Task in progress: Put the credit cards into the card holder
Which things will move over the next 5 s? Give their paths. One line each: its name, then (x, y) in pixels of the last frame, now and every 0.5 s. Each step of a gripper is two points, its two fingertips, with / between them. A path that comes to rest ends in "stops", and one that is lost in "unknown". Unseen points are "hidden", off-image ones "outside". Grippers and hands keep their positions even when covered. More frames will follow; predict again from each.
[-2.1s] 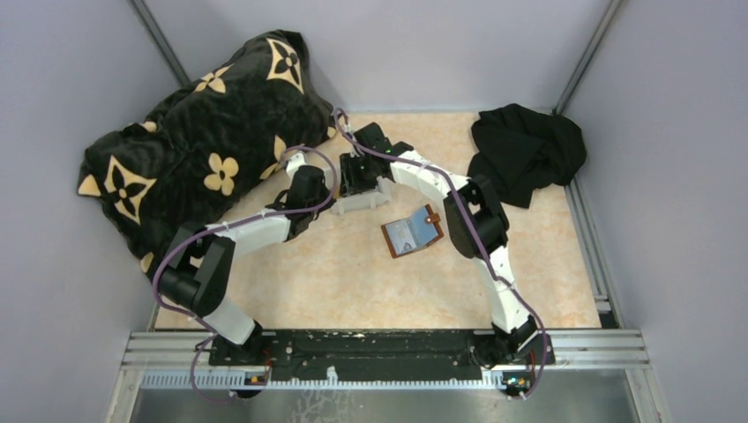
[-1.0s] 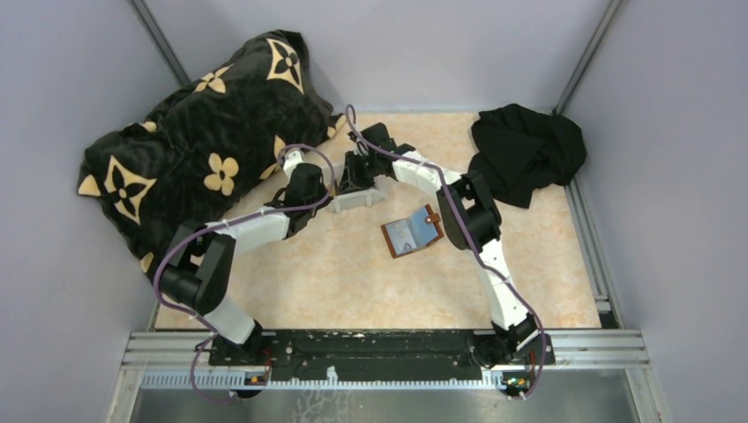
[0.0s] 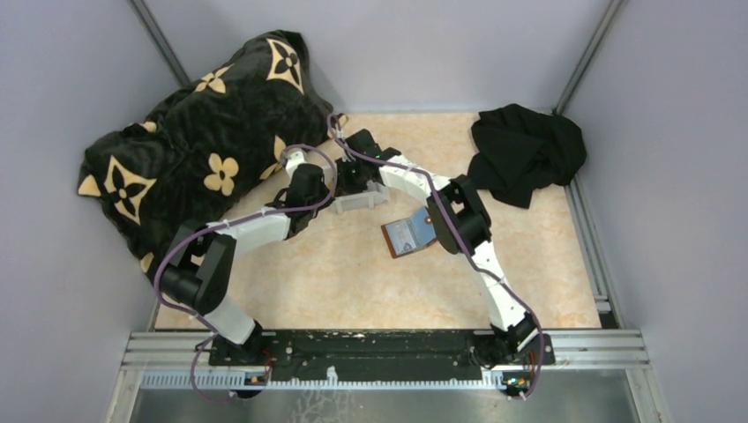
gold card with black stripe: hidden (345, 178) (349, 177) (354, 175) (360, 170) (368, 165) (371, 166) (367, 174) stops
robot's left gripper: (326, 193)/(328, 192) (326, 192)/(328, 191) (325, 187)/(328, 186) (316, 189)/(327, 184) (325, 171)/(338, 168) (338, 165)/(350, 163) (346, 161)/(355, 160) (356, 169)/(363, 168) (362, 171)/(364, 171) stops
robot's right gripper: (334, 199)/(335, 199) (343, 193)/(344, 193) (351, 184)/(352, 184) (357, 182)/(357, 182) (363, 173)/(364, 173) (373, 170)/(373, 170) (374, 172)/(374, 172) (368, 180)/(368, 180) (365, 179)/(365, 179) (369, 178)/(370, 178) (373, 170)/(373, 170)

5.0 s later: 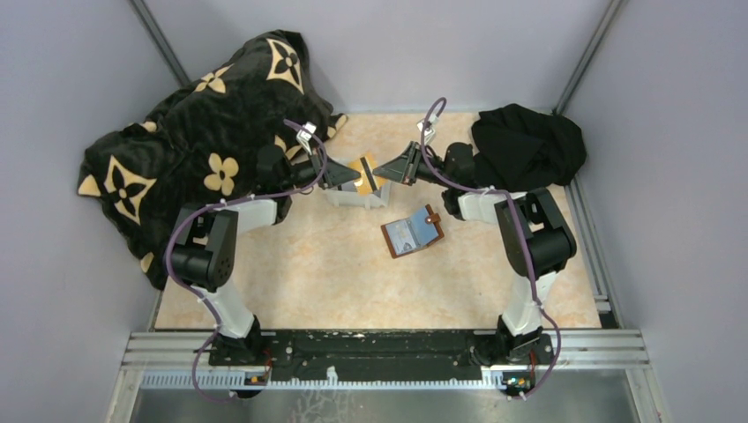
gold card with black stripe: (369, 173) (375, 178) (385, 171) (386, 170) (390, 180) (393, 186) hidden hidden hidden hidden hidden
robot's left gripper: (358, 173)/(358, 173) (352, 173)/(352, 172) (347, 163)/(347, 163) (351, 161)/(351, 161) (343, 166)/(349, 165) (371, 162)/(378, 163) (376, 194)/(384, 192) (379, 209)/(387, 203) (385, 214)/(393, 206) (390, 216)/(397, 208) (392, 213)/(393, 213)
robot's right gripper: (373, 170)/(373, 170) (379, 177)/(379, 177) (388, 170)/(388, 170) (389, 169)/(389, 169) (388, 178)/(389, 178) (397, 198)/(397, 198) (402, 218)/(403, 218) (405, 219)/(406, 219) (401, 221)/(402, 220) (389, 218)/(390, 218) (390, 216)/(390, 215)

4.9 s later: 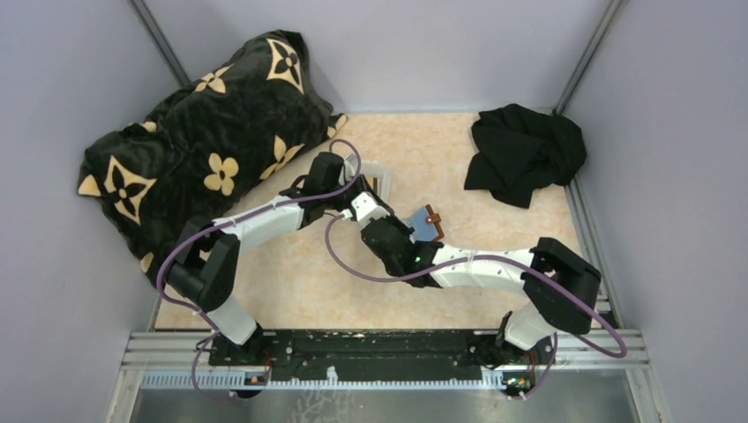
gold card with black stripe: hidden (392, 215) hidden hidden (389, 226) (399, 232) (404, 236) stops
robot's left gripper: (392, 215)/(394, 212) (394, 215)/(394, 215) (394, 217)/(394, 217) (391, 214)/(391, 214) (388, 222)/(388, 222) (396, 229)/(396, 229) (401, 234)/(401, 234) (403, 238)/(403, 238) (408, 229)/(408, 229) stops
robot's right gripper: (390, 216)/(391, 216) (392, 217)/(392, 217) (388, 222)/(394, 217) (389, 222)/(400, 216) (415, 210)/(415, 210) (417, 222)/(417, 222) (421, 220)/(421, 220) (426, 218)/(427, 218) (438, 220)/(438, 220) stops

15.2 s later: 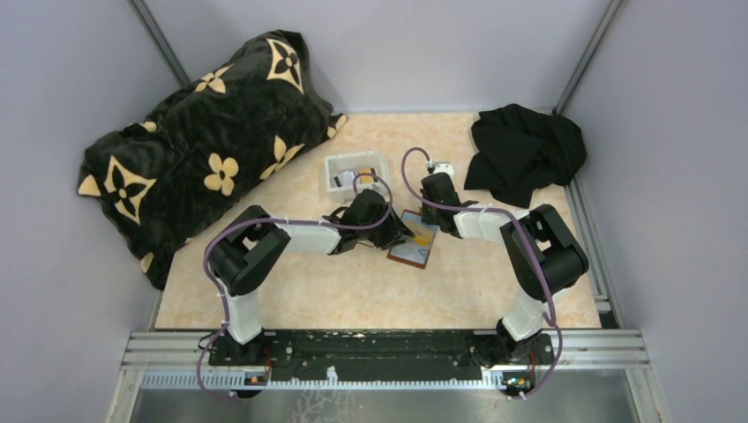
robot's left gripper: (405, 242)/(414, 236) (400, 242)/(409, 239) (407, 238)/(412, 237) (407, 252)/(407, 252) (412, 242)/(412, 242) (411, 238)/(411, 238) (414, 235)/(414, 235) (416, 232)/(416, 232) (406, 230)/(410, 230) (392, 240)/(401, 239) (385, 266)/(394, 265)

